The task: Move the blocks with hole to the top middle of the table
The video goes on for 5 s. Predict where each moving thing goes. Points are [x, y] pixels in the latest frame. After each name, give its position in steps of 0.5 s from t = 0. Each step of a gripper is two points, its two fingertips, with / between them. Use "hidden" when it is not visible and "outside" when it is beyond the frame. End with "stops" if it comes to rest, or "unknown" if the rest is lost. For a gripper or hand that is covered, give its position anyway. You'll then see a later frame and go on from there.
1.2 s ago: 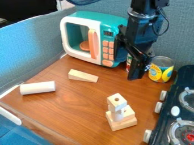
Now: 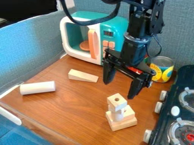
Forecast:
square wooden block with hole: [117, 102] [117, 102] [117, 102] [117, 102] [116, 102] [115, 101] [111, 86] [103, 71] [96, 69] [98, 79] [100, 84]
black robot gripper: [106, 84]/[130, 98] [104, 88]/[126, 102] [101, 91]/[122, 104] [101, 94]/[122, 107] [103, 97]/[121, 109] [105, 98]/[119, 107] [101, 84]/[116, 92] [93, 71]/[108, 76] [87, 69]/[101, 74] [90, 79]/[102, 84] [92, 79]/[105, 84]

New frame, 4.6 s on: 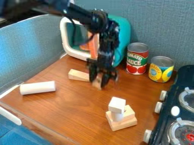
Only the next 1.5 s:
square wooden block with hole: [99, 83] [100, 84] [101, 85] [101, 86]
black robot gripper: [92, 82]/[103, 87] [92, 78]/[105, 83] [92, 73]/[108, 80] [92, 70]/[110, 77]

